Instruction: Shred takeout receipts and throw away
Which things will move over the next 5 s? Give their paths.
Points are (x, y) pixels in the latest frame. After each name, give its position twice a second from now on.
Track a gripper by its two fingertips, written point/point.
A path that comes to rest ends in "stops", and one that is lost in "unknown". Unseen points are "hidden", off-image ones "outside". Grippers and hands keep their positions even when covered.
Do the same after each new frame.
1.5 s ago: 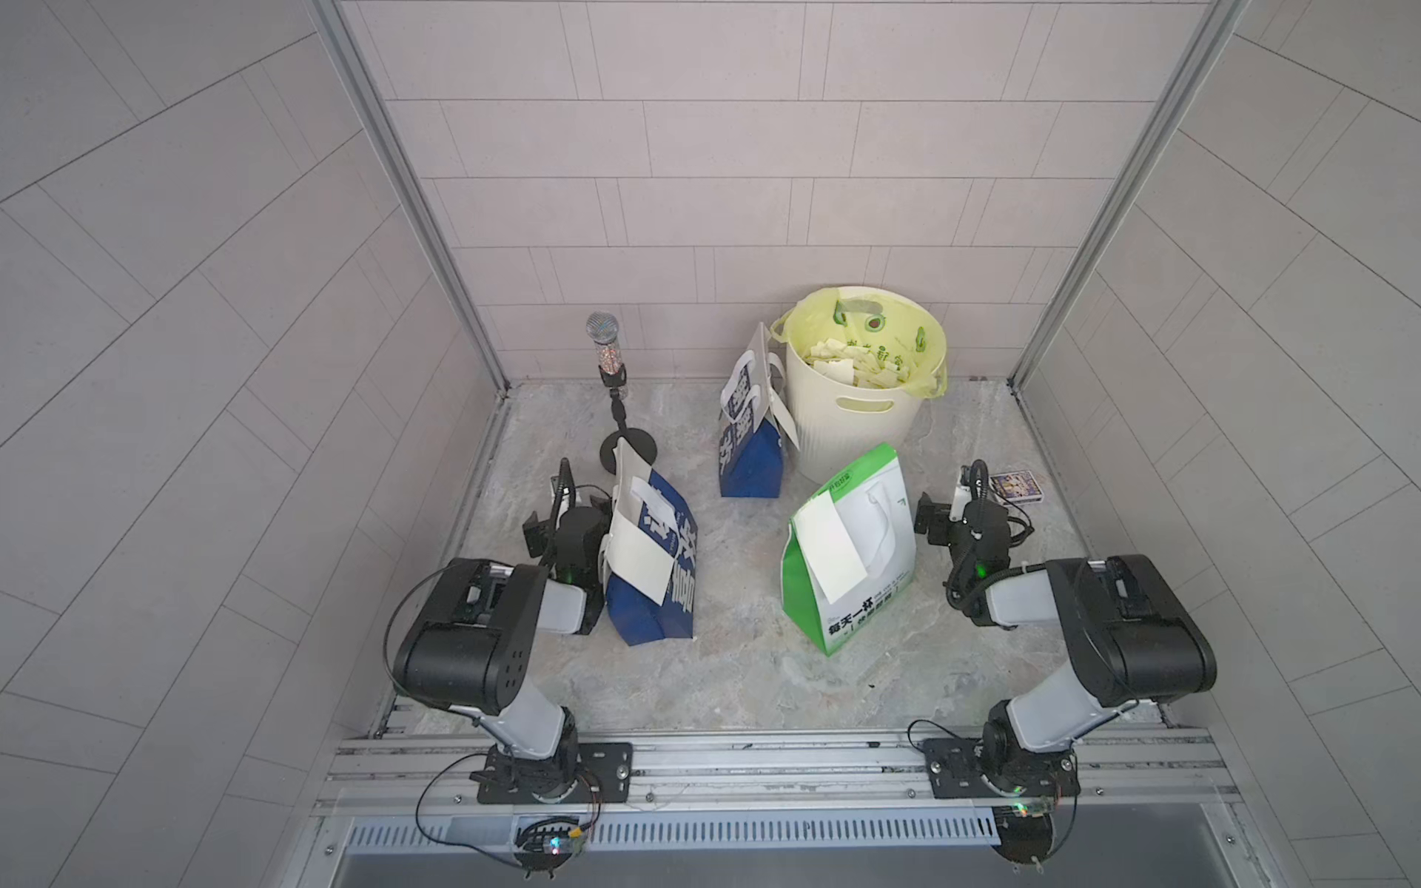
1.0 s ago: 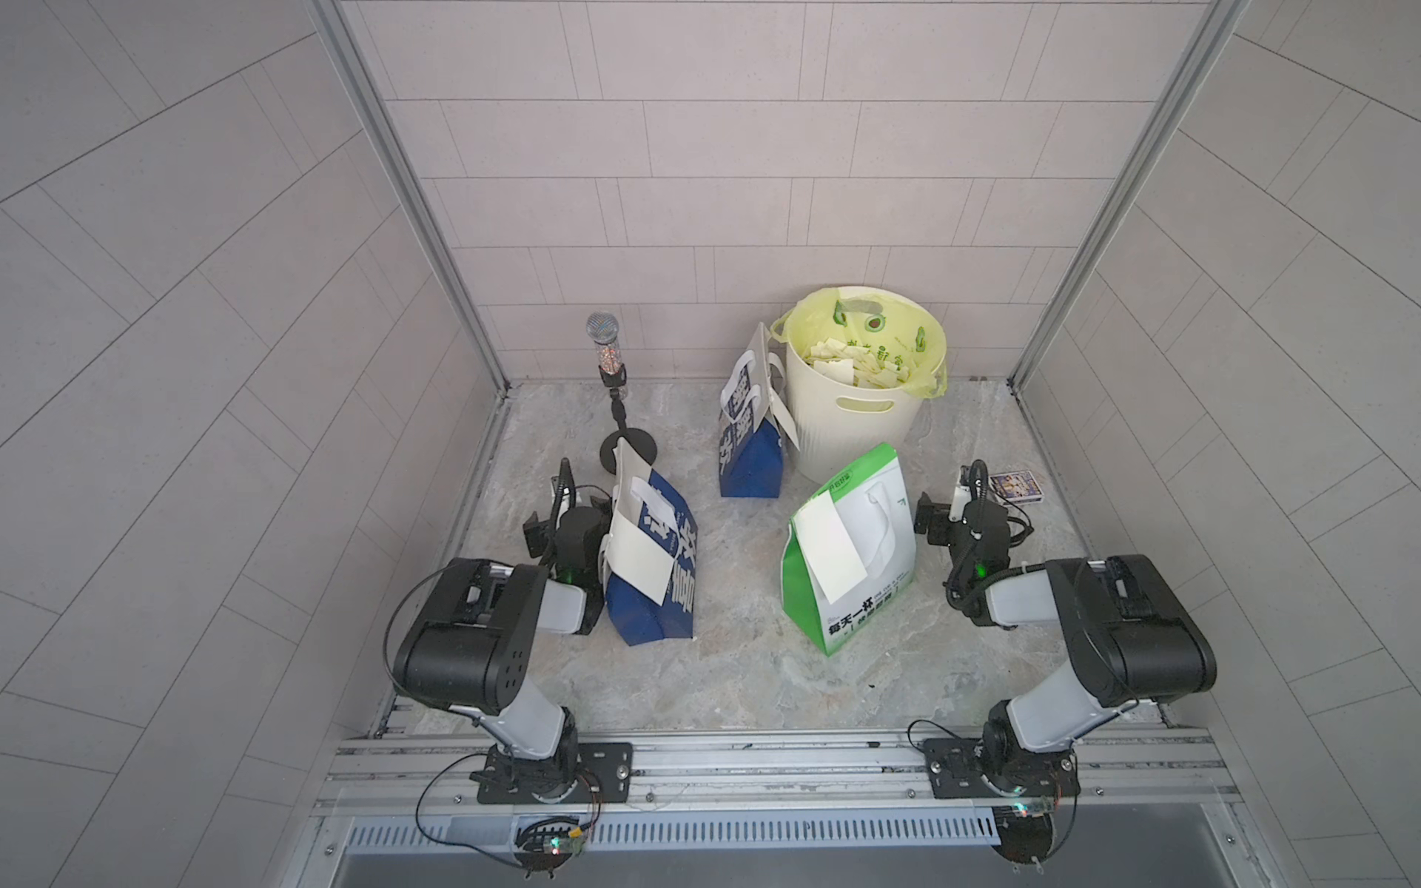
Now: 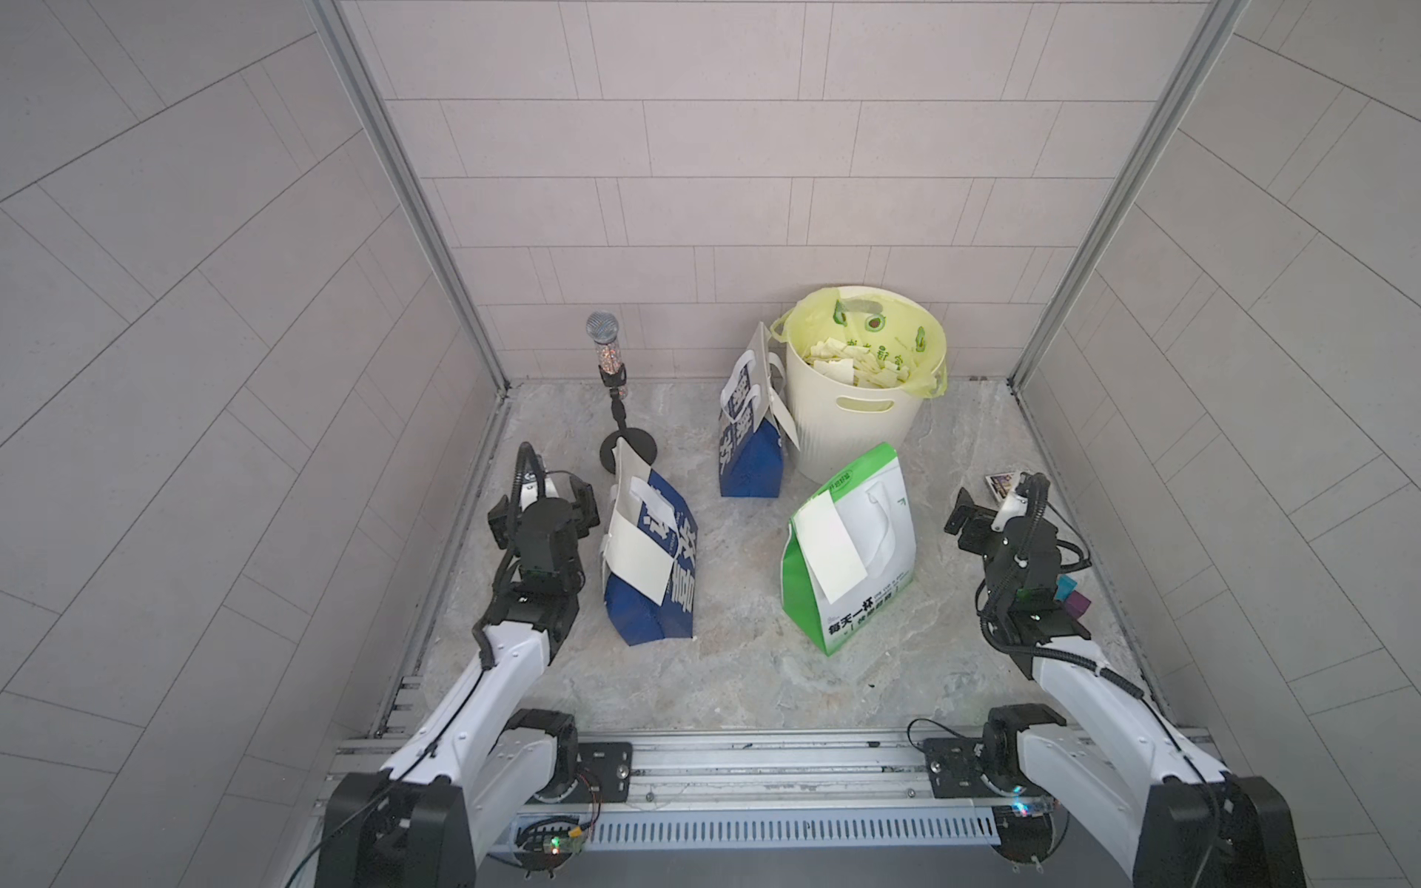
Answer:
blue and white takeout bag: (651, 551) (651, 551) (651, 551) (651, 551) (653, 544) (659, 533) (666, 527) (673, 521) (673, 519) (670, 519) (660, 526)
robot's left gripper: (506, 498)/(570, 481) (499, 457)/(552, 433) (580, 479)/(628, 464) (602, 477)/(630, 469) (624, 480)/(627, 480) (642, 474)/(644, 473) (641, 483)/(644, 483) (650, 479)/(653, 479) (645, 476)/(647, 476) (643, 475)/(645, 475) (625, 473)/(627, 473)
robot's right gripper: (963, 491)/(1021, 509) (972, 488)/(1027, 511) (959, 487)/(1014, 509) (956, 485)/(1010, 503) (915, 463)/(957, 469) (751, 513)/(772, 489) (701, 569)/(712, 529) (694, 593)/(702, 548) (694, 612)/(695, 575) (676, 592)/(678, 573) (675, 580)/(675, 580)

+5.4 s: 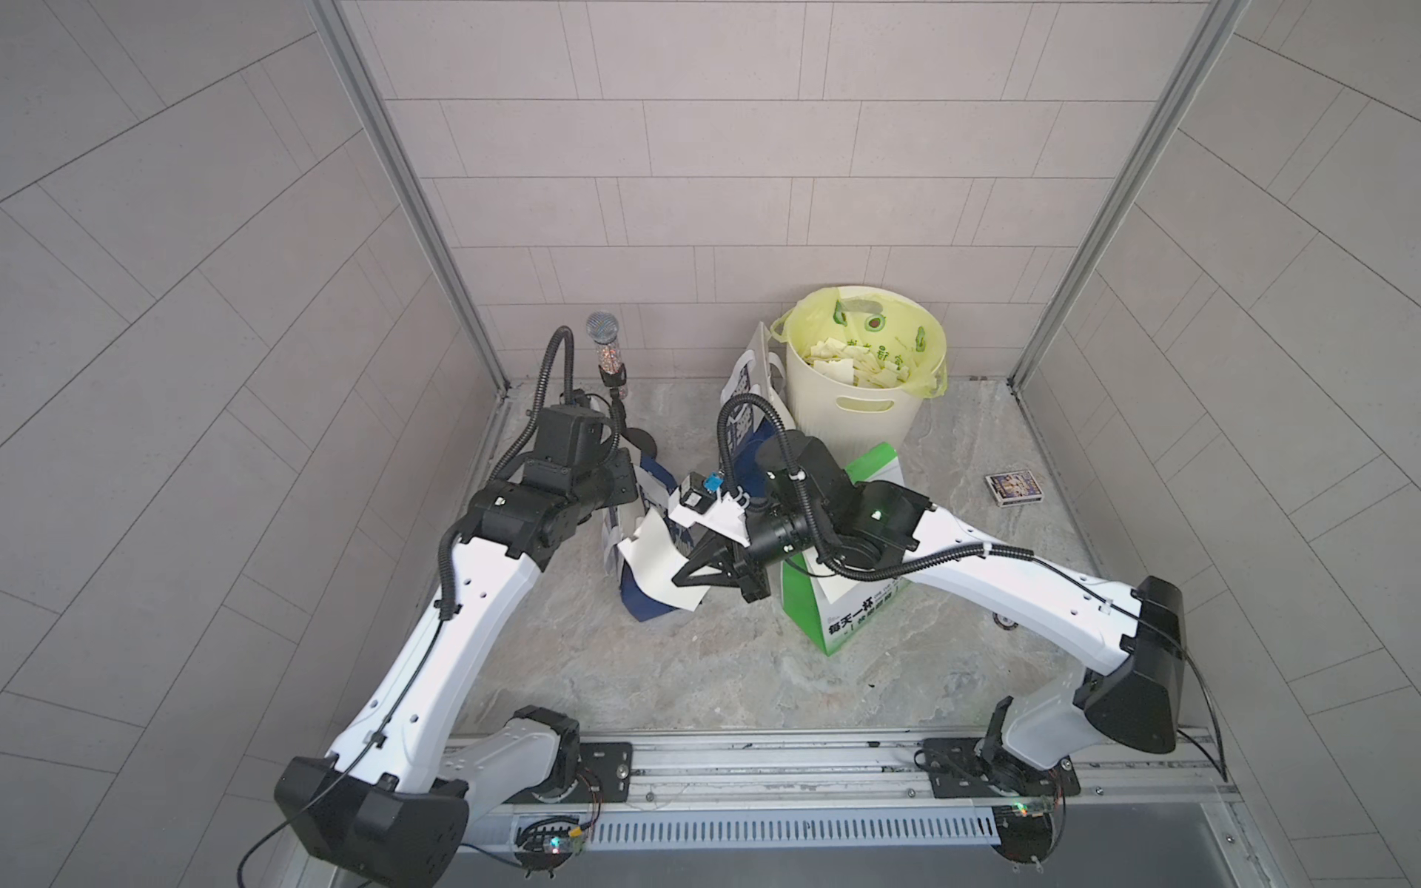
white paper receipt: (664, 562) (723, 541) (773, 497) (784, 485) (776, 496) (775, 493) (779, 495) (804, 483) (843, 462) (875, 464) (906, 466)
robot's left gripper: (616, 471)/(619, 470) (593, 451)/(635, 444) (699, 388)/(738, 407) (745, 433)/(776, 464) (774, 457)/(775, 458) (776, 456)/(777, 457) (776, 446)/(777, 446) (738, 417)/(739, 416) (796, 342)/(798, 342) (853, 301)/(855, 301) (838, 308)/(878, 314)
robot's right gripper: (675, 580)/(675, 580) (745, 590)/(745, 589) (807, 495)/(808, 495) (799, 519)/(800, 518) (784, 512)/(784, 512) (774, 506)/(783, 485) (777, 470)/(777, 470) (790, 480)/(791, 480) (859, 408)/(859, 408) (896, 430)/(896, 430) (924, 449)/(924, 449)

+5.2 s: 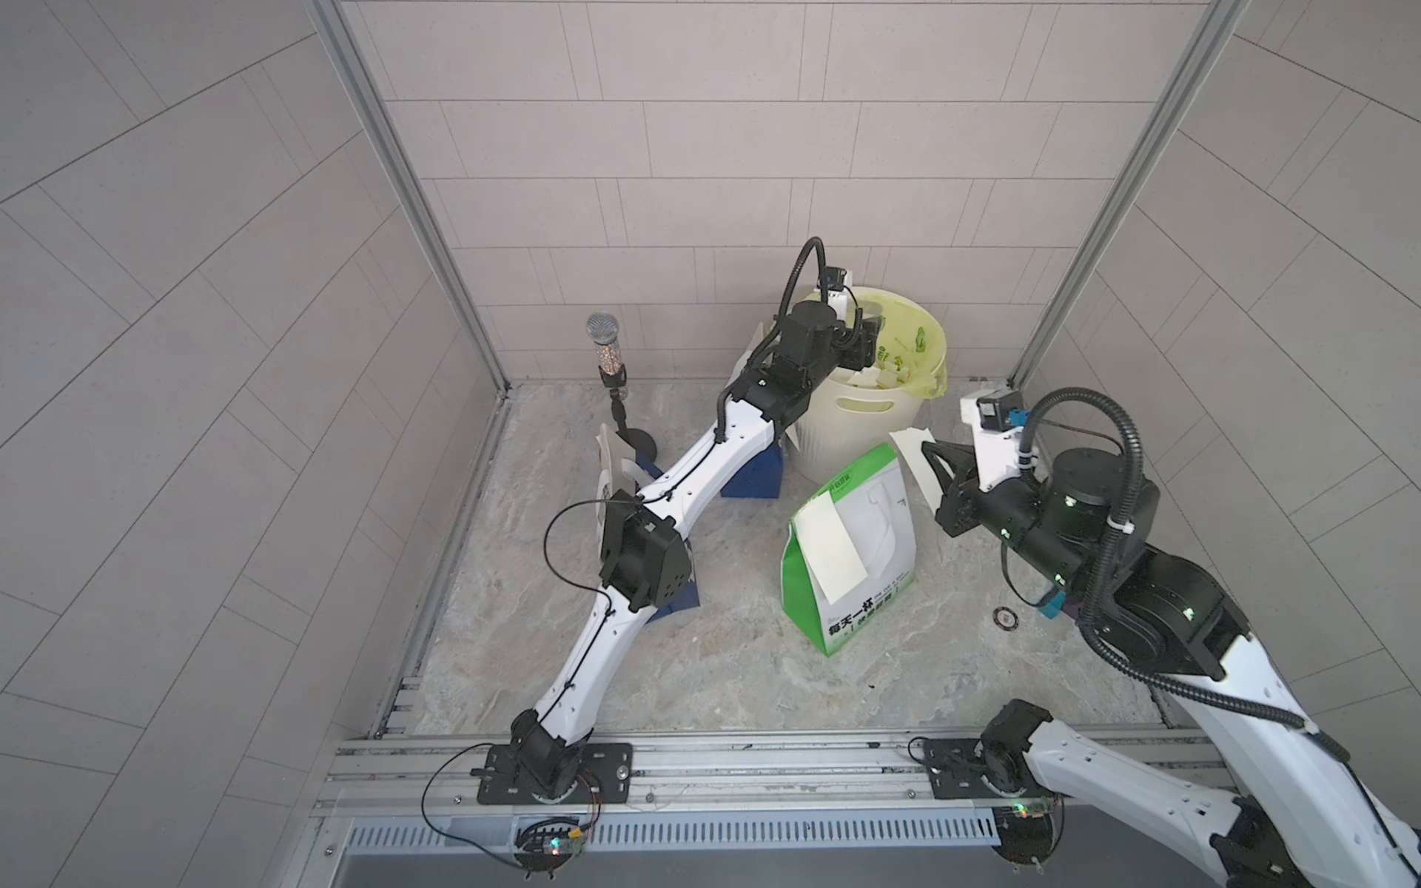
white paper receipt: (917, 466) (899, 431) (861, 393) (869, 394) (868, 414) (844, 446) (834, 444) (833, 438) (830, 446) (815, 463) (803, 472)
robot's left gripper: (834, 310)/(875, 317) (817, 315)/(857, 320) (825, 315)/(876, 309) (802, 305)/(851, 296) (790, 359)/(822, 377) (805, 431)/(812, 443) (806, 435)/(806, 436) stops
robot's right gripper: (919, 446)/(920, 445) (907, 408)/(908, 408) (871, 368)/(871, 368) (883, 341)/(883, 341) (871, 384)/(872, 384) (835, 427)/(835, 427) (838, 431)/(839, 420) (847, 428)/(847, 424) (845, 422)/(845, 421) (818, 443)/(818, 443) (810, 444)/(810, 444)

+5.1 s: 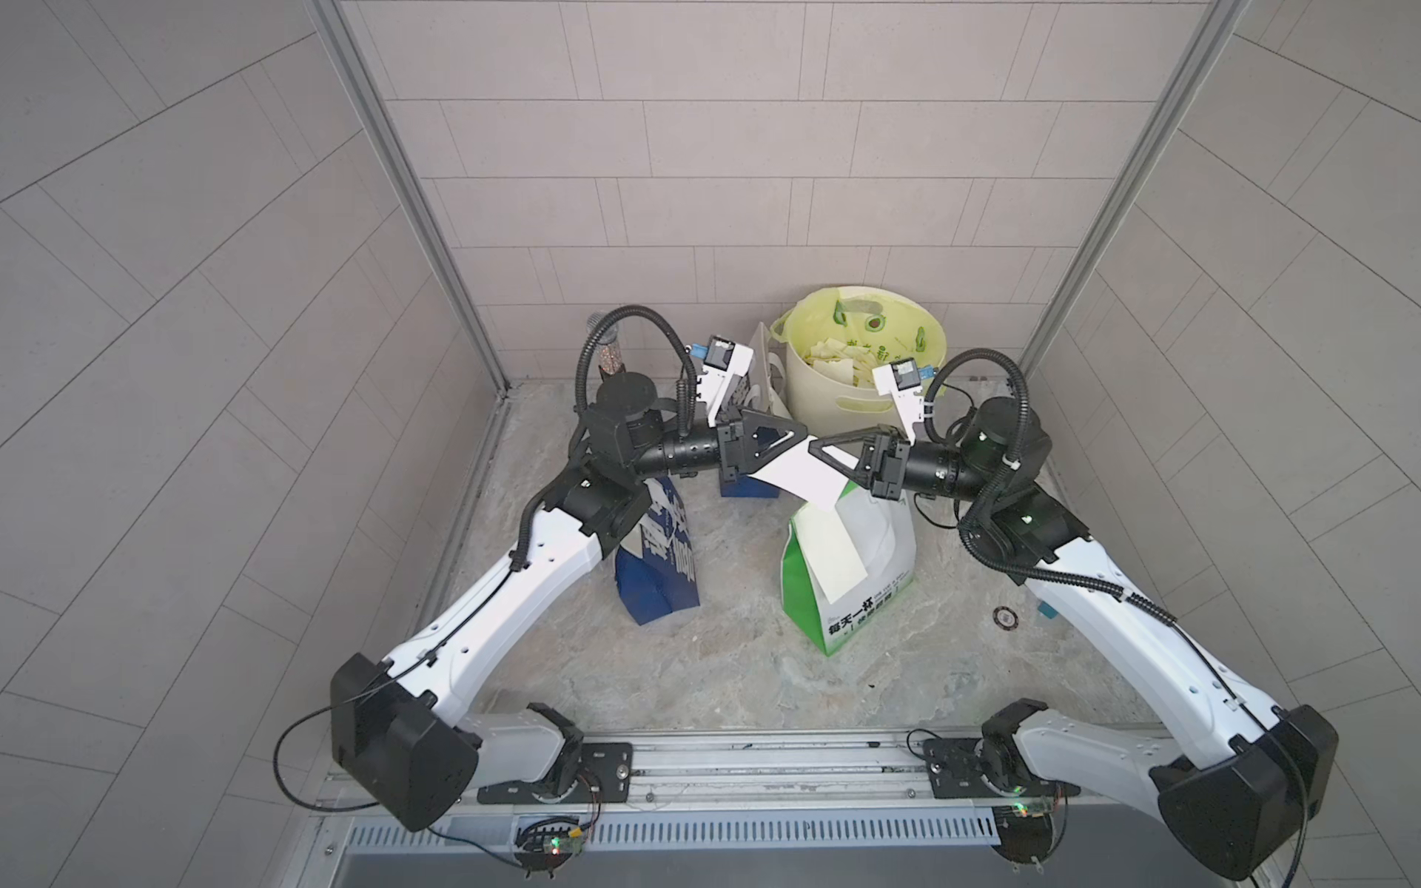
white paper receipt: (802, 473) (799, 473) (794, 472) (763, 460) (761, 452) (759, 452) (765, 448) (776, 441) (783, 438) (837, 374) (842, 362)
robot's left gripper: (804, 429)/(807, 432) (802, 433)/(803, 433) (802, 431)/(803, 431) (777, 432)/(778, 431) (774, 419)/(775, 419) (770, 422)/(771, 422) (774, 422)/(775, 422) (795, 410)/(796, 410) (798, 407)/(799, 407) (743, 405)/(772, 399) (694, 429)/(729, 426)
robot's right gripper: (810, 446)/(810, 446) (807, 449)/(807, 448) (812, 449)/(813, 448) (834, 438)/(835, 437) (856, 328)/(857, 328) (849, 331)/(871, 328) (866, 339)/(900, 334) (803, 455)/(817, 454) (786, 445)/(786, 445) (840, 377)/(841, 377) (848, 348)/(863, 347)

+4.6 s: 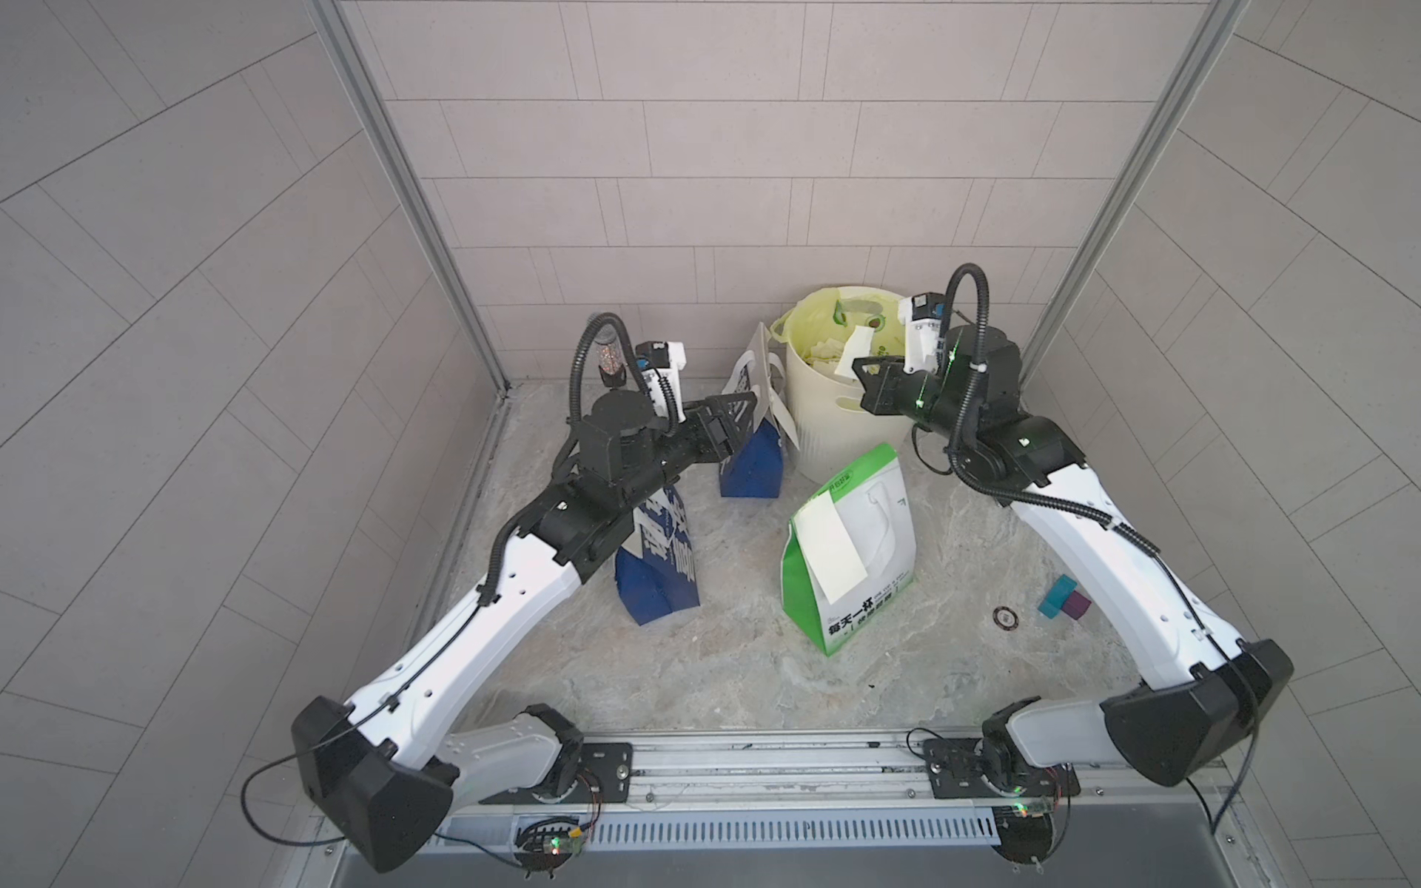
robot's left gripper: (725, 403)/(756, 398) (692, 428)/(728, 426) (712, 438)/(747, 442) (769, 494)/(798, 513) (773, 490)/(803, 505) (766, 485)/(797, 498) (751, 475)/(783, 488) (738, 475)/(771, 489) (741, 490)/(774, 508) (769, 514)/(800, 545) (804, 518)/(823, 541)
robot's right gripper: (855, 363)/(856, 363) (845, 356)/(863, 354) (858, 379)/(882, 374) (867, 537)/(887, 532) (843, 572)/(866, 582) (830, 553)/(840, 564) (835, 549)/(846, 560) (843, 570)/(854, 579) (838, 552)/(838, 552) (842, 521)/(842, 521) (844, 519)/(844, 519)

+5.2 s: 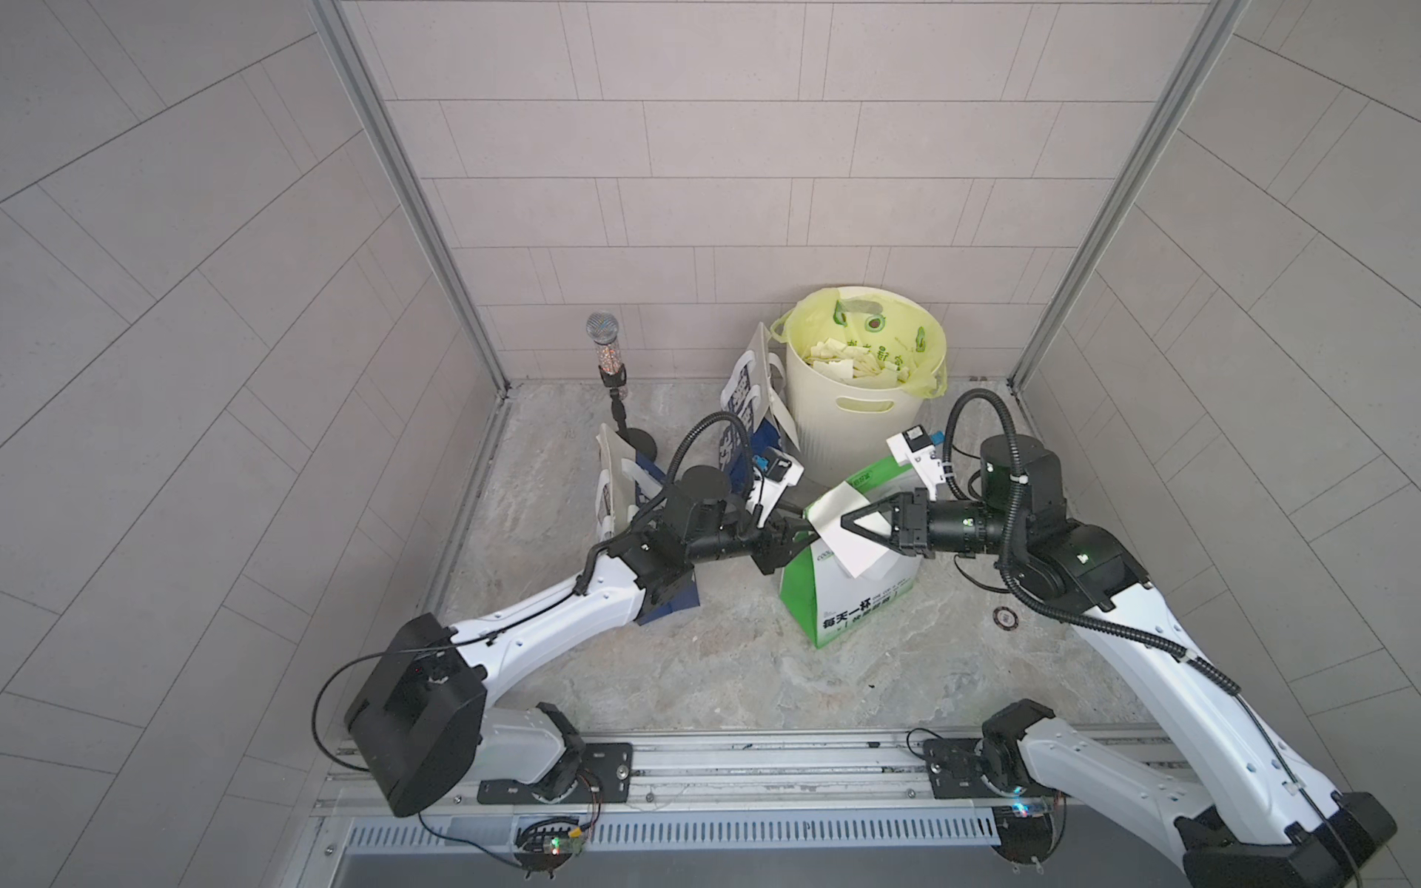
green and white takeout bag: (855, 546) (857, 551) (828, 560) stops
white paper receipt: (848, 528) (839, 460) (853, 484) (838, 540) (830, 543) (824, 534) (826, 526) (844, 519) (881, 494) (917, 468) (928, 477)
robot's left gripper: (812, 517)/(825, 532) (820, 524)/(821, 525) (784, 507)/(810, 536) (804, 451)/(836, 481) (826, 486)/(834, 495) (824, 488)/(825, 489) (821, 481)/(822, 482) (785, 461)/(787, 461) (785, 405)/(787, 405) (856, 309)/(857, 310) (854, 306)/(879, 312)
robot's right gripper: (842, 522)/(842, 522) (843, 468)/(844, 468) (862, 494)/(862, 494) (838, 541)/(838, 541) (827, 540)/(827, 540) (824, 537)/(826, 528) (818, 505)/(818, 505) (833, 497)/(834, 497) (865, 438)/(865, 438) (915, 440)/(916, 440) (926, 454)/(927, 454)

